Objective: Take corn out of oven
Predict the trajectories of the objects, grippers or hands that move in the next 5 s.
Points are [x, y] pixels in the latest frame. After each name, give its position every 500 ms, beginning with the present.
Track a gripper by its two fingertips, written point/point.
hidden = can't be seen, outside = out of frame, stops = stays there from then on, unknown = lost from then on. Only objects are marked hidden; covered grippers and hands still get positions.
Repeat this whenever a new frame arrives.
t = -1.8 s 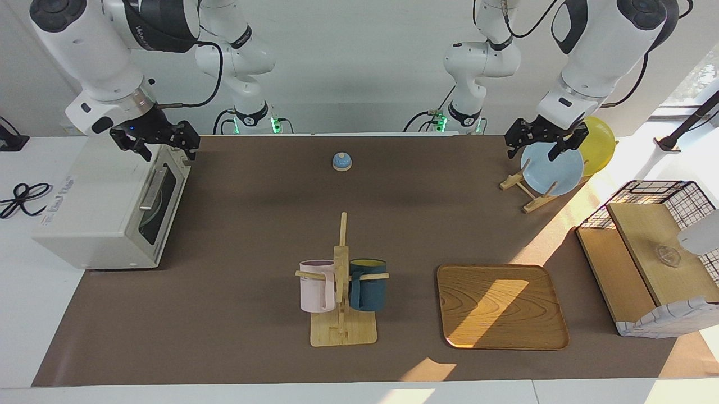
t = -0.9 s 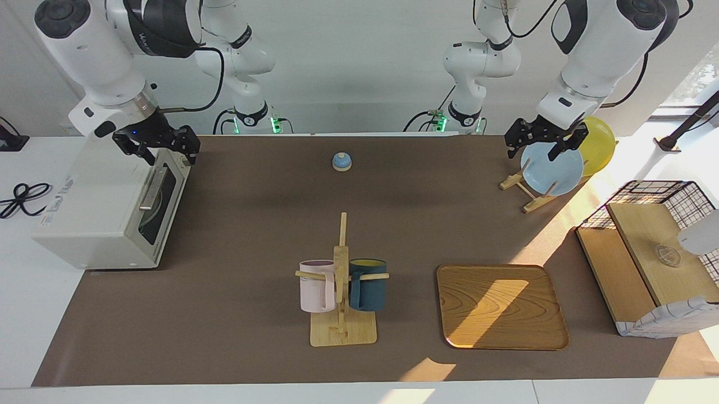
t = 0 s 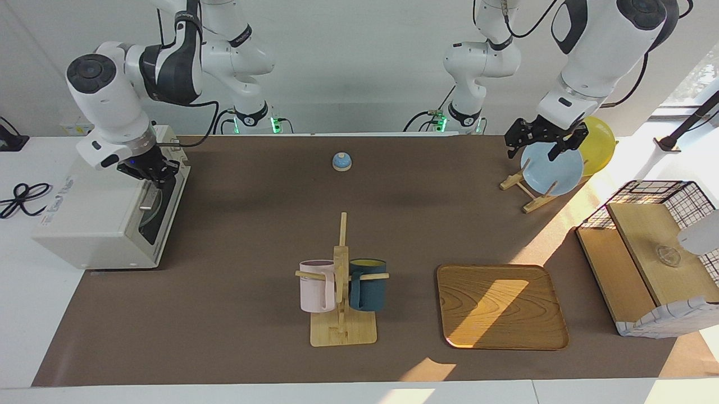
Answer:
oven door with glass window: [160, 208] [160, 208] [168, 208] [183, 213] [196, 218] stops
pale green plate: hidden hidden [154, 206] [154, 206] [154, 207] [157, 207] [160, 208] [160, 208] [191, 215] [269, 206] [323, 212]
yellow corn cob: hidden hidden [154, 203] [154, 203] [154, 203] [157, 204] [160, 205] [160, 205] [186, 211] [263, 205] [317, 211]
robot's right gripper: [156, 186]/[156, 186] [153, 187]/[153, 187] [178, 193]/[179, 193] [220, 216]/[220, 216] [229, 227]/[229, 227] [221, 214]/[236, 214] [186, 202]/[203, 204] [191, 206]/[194, 206] [241, 203]/[242, 203] [318, 197]/[319, 198] [357, 214]/[358, 214]

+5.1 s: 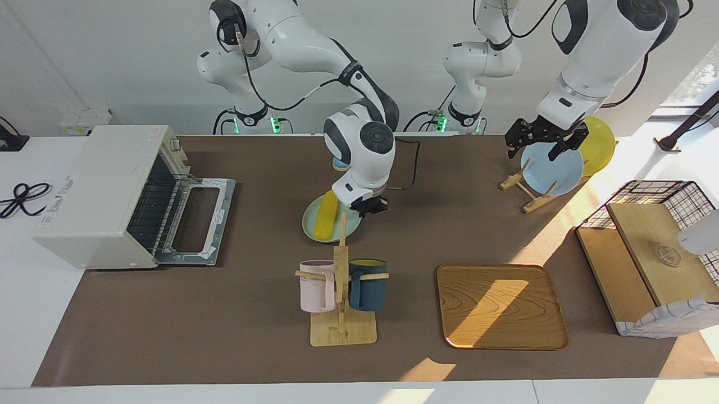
oven door with glass window: [198, 221] [198, 221] [198, 221] [198, 221] [198, 221] [198, 221] [198, 221] [191, 215] [170, 208] [160, 207] [160, 206]
yellow corn cob: [327, 214] [336, 214] [347, 215] [347, 215] [347, 215] [347, 215] [347, 215] [347, 215] [347, 215] [393, 219] [466, 262]
robot's left gripper: [513, 156]/[550, 158] [516, 156]/[554, 158] [497, 160]/[535, 163] [431, 171]/[466, 177] [363, 202]/[395, 210] [336, 218]/[366, 226] [335, 222]/[364, 230] [332, 219]/[360, 227] [338, 222]/[353, 226] [383, 223]/[401, 225] [463, 264]/[481, 264]
robot's right gripper: [360, 216]/[361, 216] [356, 215]/[368, 217] [287, 220]/[287, 220] [244, 228]/[244, 228] [228, 228]/[229, 228] [226, 228]/[226, 228] [226, 228]/[226, 228] [217, 218]/[217, 218] [156, 194]/[156, 194] [159, 168]/[160, 168] [168, 163]/[192, 160]

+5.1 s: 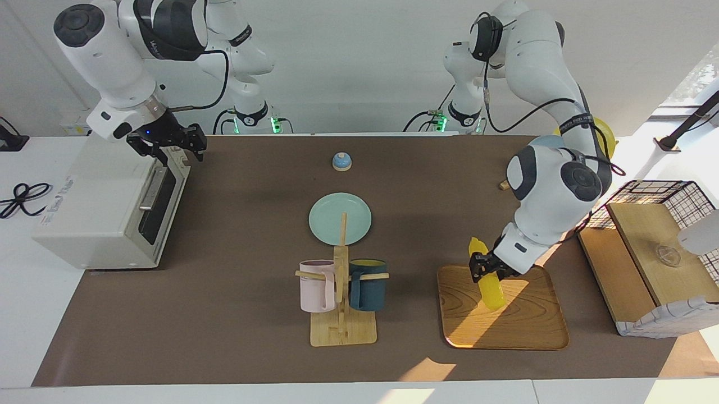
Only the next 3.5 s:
yellow corn cob: [486, 274] [503, 301] [504, 304] [502, 306] [499, 306] stops
robot's left gripper: [475, 278]/[494, 278] [495, 308]/[513, 309] [496, 311]/[515, 312] [497, 308]/[531, 310] [517, 273]/[555, 276] [521, 220]/[559, 222] [531, 159]/[570, 160] [521, 150]/[558, 151]

